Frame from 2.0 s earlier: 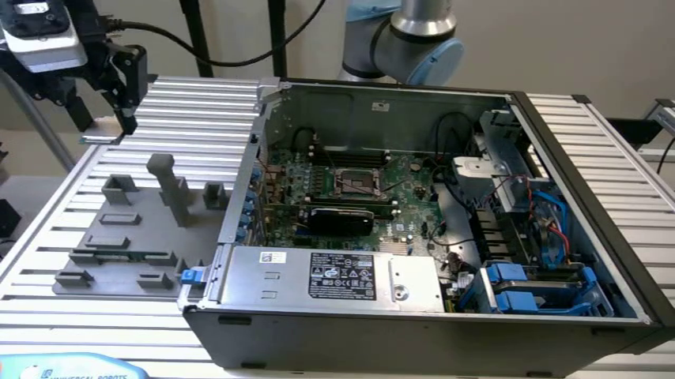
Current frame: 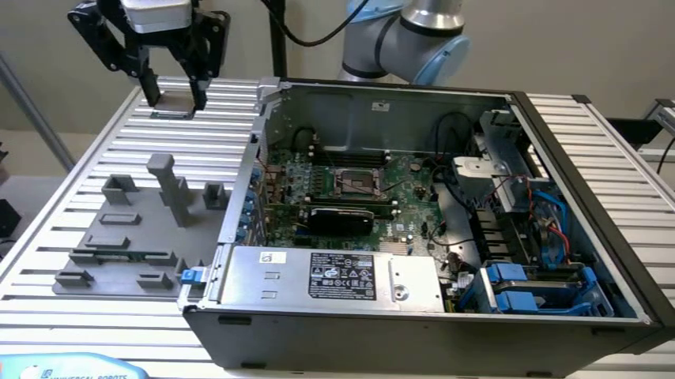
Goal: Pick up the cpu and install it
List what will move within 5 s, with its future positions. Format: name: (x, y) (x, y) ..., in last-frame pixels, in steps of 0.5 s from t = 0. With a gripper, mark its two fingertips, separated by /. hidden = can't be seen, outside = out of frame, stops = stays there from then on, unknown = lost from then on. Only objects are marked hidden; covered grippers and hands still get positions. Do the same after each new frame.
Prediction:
silver square CPU chip: (174, 105) (195, 105) (216, 105) (237, 104) (256, 105) (276, 106) (299, 109) (315, 113) (333, 116) (344, 117) (350, 117)
gripper: (200, 110)/(160, 108) (220, 109)/(180, 107) (240, 109)/(201, 106) (260, 109)/(221, 107) (280, 110)/(241, 108) (299, 112)/(261, 110) (318, 115)/(281, 113) (336, 118)/(300, 116) (352, 121)/(317, 119) (361, 122)/(327, 121) (366, 122)/(333, 120)

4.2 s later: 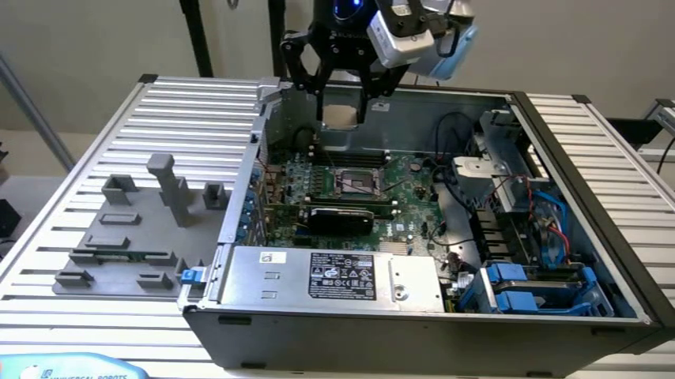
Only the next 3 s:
silver square CPU chip: (340, 117) (346, 117) (352, 117) (357, 116) (361, 116) (366, 115) (370, 115)
gripper: (357, 122)/(322, 120) (363, 122)/(330, 120) (367, 121)/(334, 120) (370, 120)/(339, 118) (374, 119)/(344, 117) (378, 118)/(349, 116) (383, 118)/(355, 117)

